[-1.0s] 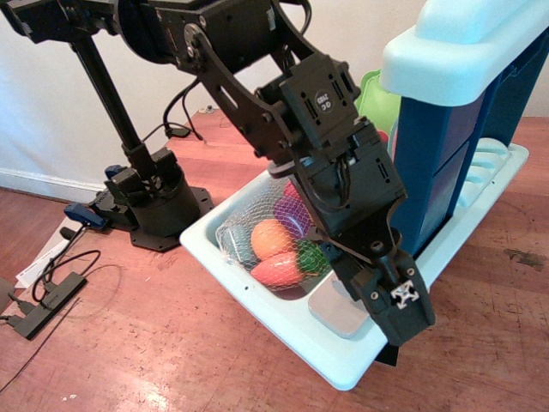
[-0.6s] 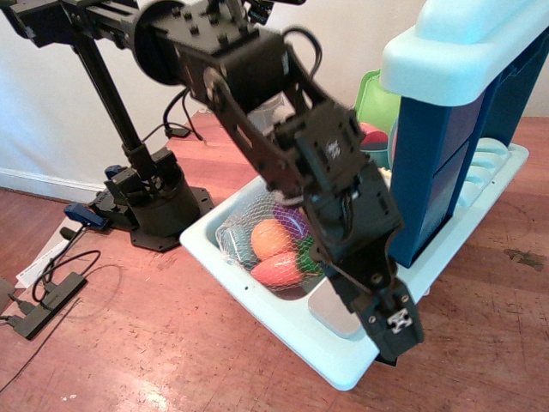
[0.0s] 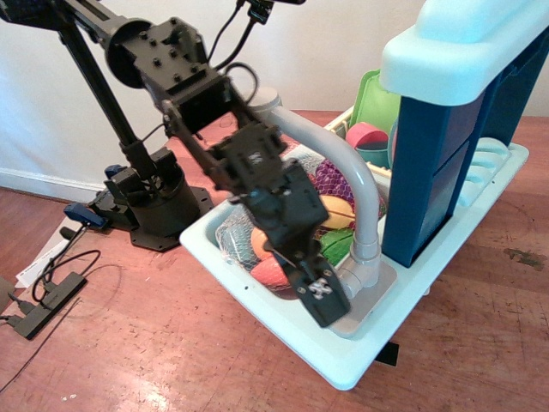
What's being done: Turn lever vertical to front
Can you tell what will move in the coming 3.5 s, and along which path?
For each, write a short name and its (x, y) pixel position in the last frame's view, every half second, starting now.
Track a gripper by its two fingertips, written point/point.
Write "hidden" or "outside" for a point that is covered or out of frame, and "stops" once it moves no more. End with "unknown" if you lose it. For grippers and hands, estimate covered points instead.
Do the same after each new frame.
black robot gripper: (337, 319)/(333, 310) (341, 294)/(336, 285) (351, 308)/(346, 299) (315, 297)/(311, 289) (254, 269)/(252, 260) (241, 258)/(240, 250) stops

